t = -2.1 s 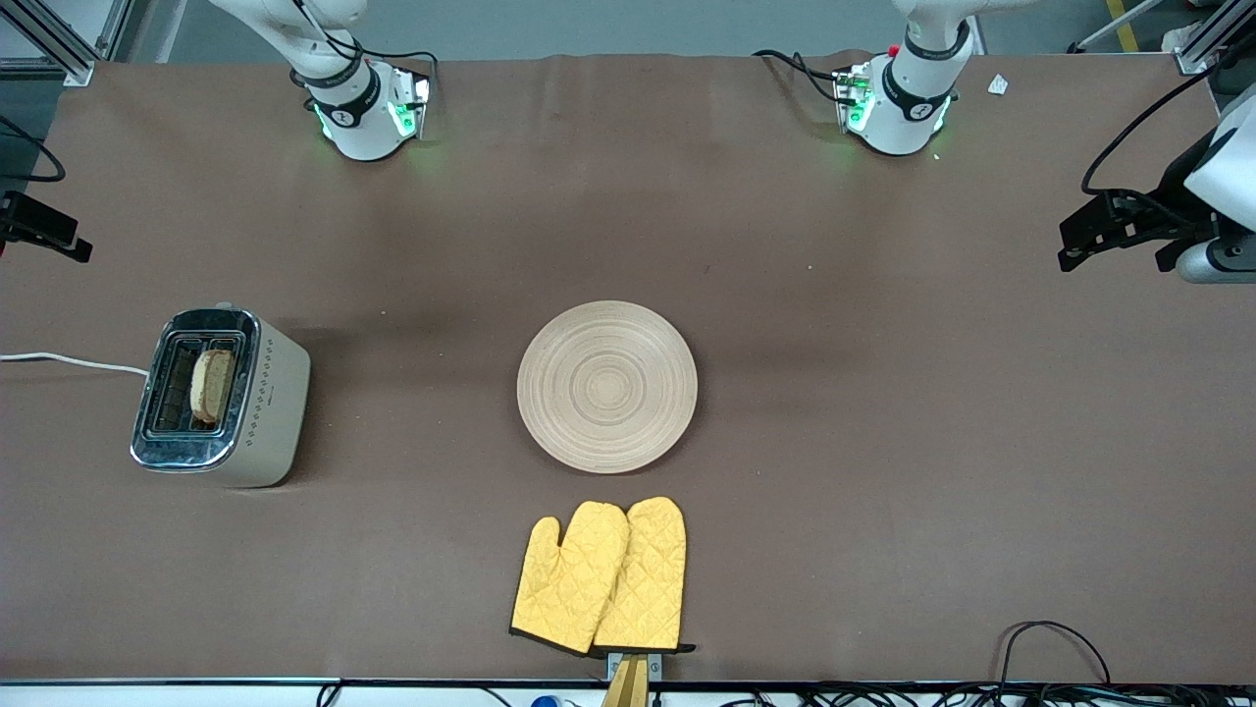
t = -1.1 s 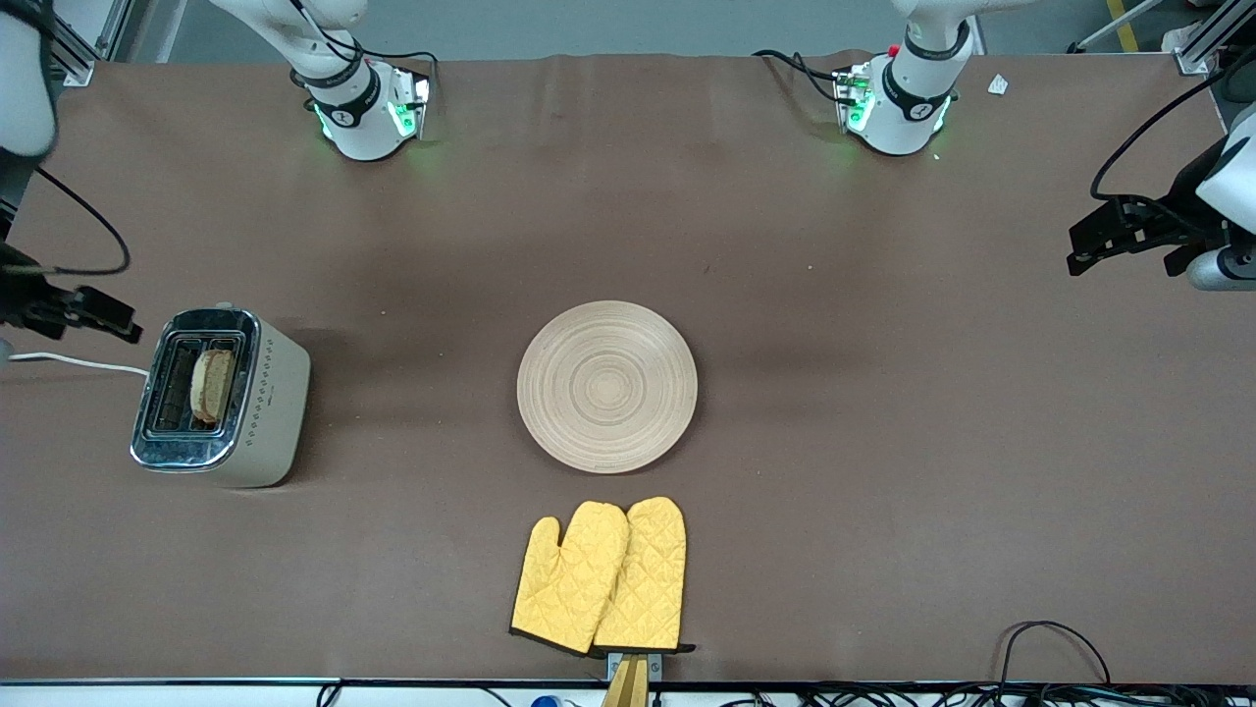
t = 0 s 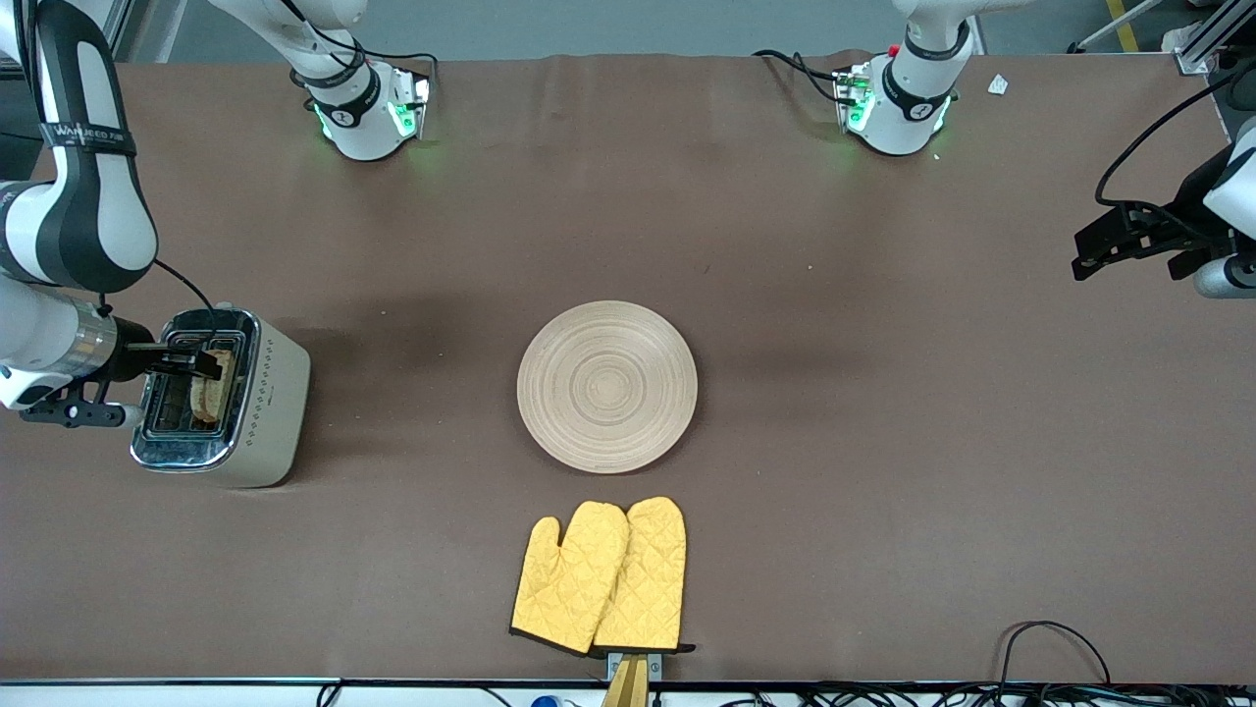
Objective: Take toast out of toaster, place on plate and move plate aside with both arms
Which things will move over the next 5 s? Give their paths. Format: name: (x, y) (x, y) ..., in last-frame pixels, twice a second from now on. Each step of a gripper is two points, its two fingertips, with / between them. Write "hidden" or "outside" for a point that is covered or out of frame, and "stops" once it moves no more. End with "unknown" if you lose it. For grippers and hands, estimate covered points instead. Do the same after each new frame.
slice of toast: (210, 387) (216, 386) (318, 375) (420, 364) (540, 360) (616, 389) (601, 393) (573, 391) stops
robot's left gripper: (1080, 272)/(1167, 272) (1079, 275)/(1167, 275) (1080, 278)/(1168, 278) (1080, 279)/(1169, 279) (1081, 280)/(1169, 280) (1076, 281)/(1164, 281) (1078, 281)/(1166, 281) (1081, 281)/(1169, 281) (1069, 283)/(1154, 285) (920, 399)/(970, 403) (792, 431)/(823, 435)
robot's right gripper: (182, 370)/(216, 373) (205, 373)/(210, 374) (138, 357)/(144, 357) (299, 351)/(304, 351) (562, 321)/(567, 322) (610, 363)/(613, 363) (532, 366)/(565, 370) (393, 322)/(451, 325) (187, 324)/(261, 332) (64, 319)/(145, 322) (57, 321)/(139, 325)

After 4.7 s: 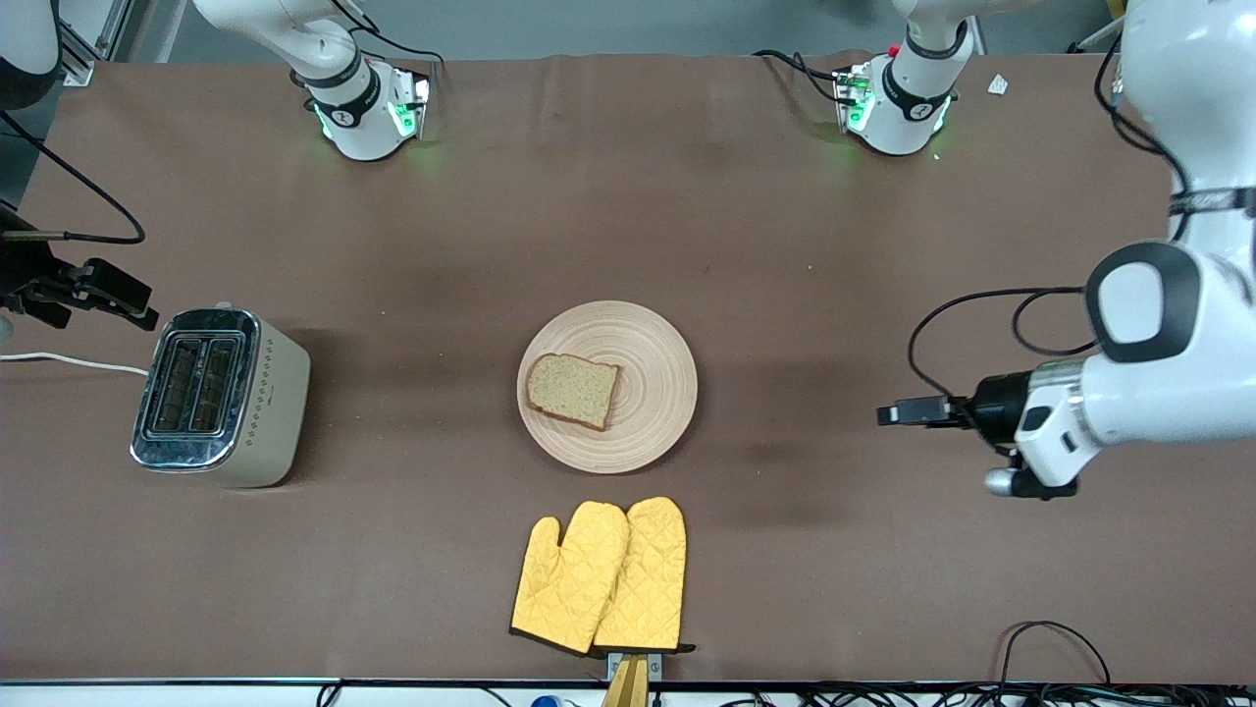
slice of toast: (573, 391) (573, 391) (573, 391) (573, 391) (573, 391) (568, 403) (567, 405) (644, 435) (798, 473) (834, 460) (853, 460)
round wooden plate: (606, 387) (606, 387) (606, 387) (606, 387) (606, 387) (603, 389) (603, 389) (681, 418) (834, 452) (867, 440) (884, 441)
robot's left gripper: (882, 416)/(926, 419) (746, 428)/(770, 431) (701, 420)/(716, 424) (685, 422)/(698, 425) (680, 417)/(689, 420) (679, 409)/(682, 410) (676, 409)/(679, 410) (757, 431)/(759, 432) (934, 458)/(935, 460) (961, 445)/(961, 447) (975, 450)/(976, 451)
robot's right gripper: (68, 320)/(150, 323) (54, 321)/(135, 325) (49, 317)/(131, 322) (49, 304)/(130, 307) (43, 298)/(125, 302) (31, 282)/(117, 286) (15, 270)/(103, 275) outside/(83, 247) (3, 242)/(97, 245) stops

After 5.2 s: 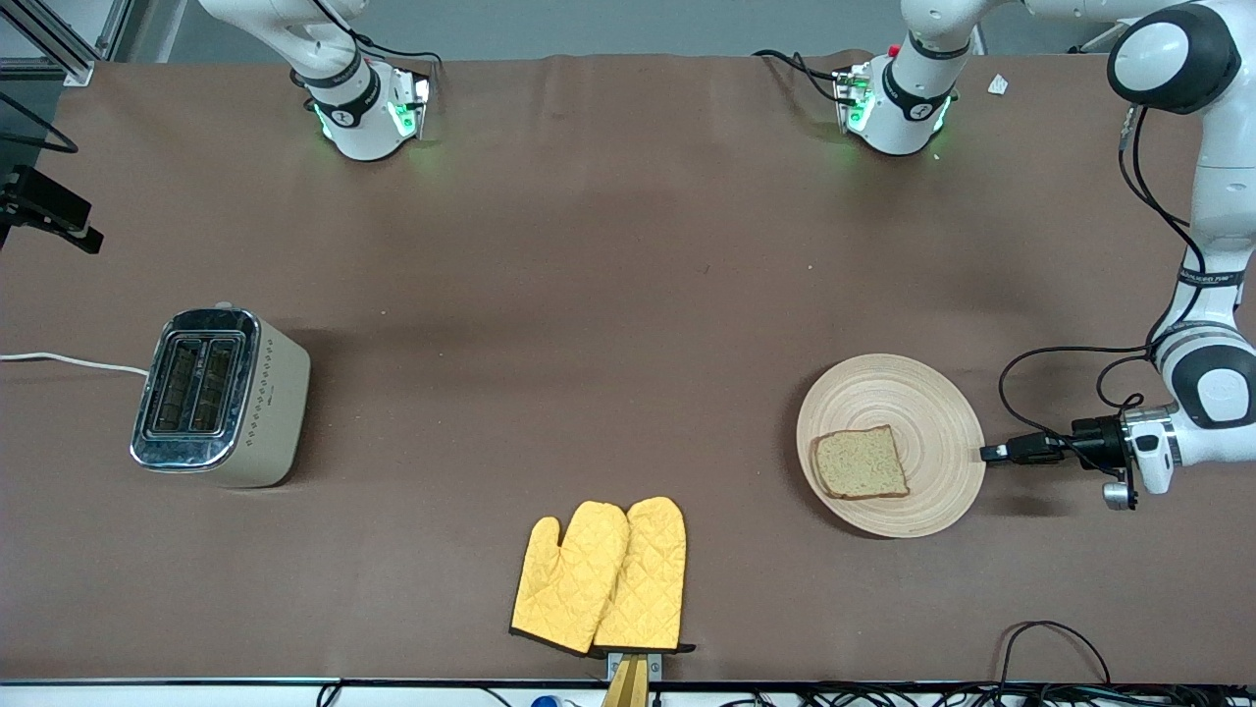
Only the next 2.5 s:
robot's left gripper: (984, 457)/(986, 459) (1059, 472)/(1079, 476) (1108, 463)/(1172, 456) (1145, 359)/(1227, 349) (1125, 269)/(1216, 260) (1105, 246)/(1191, 239)

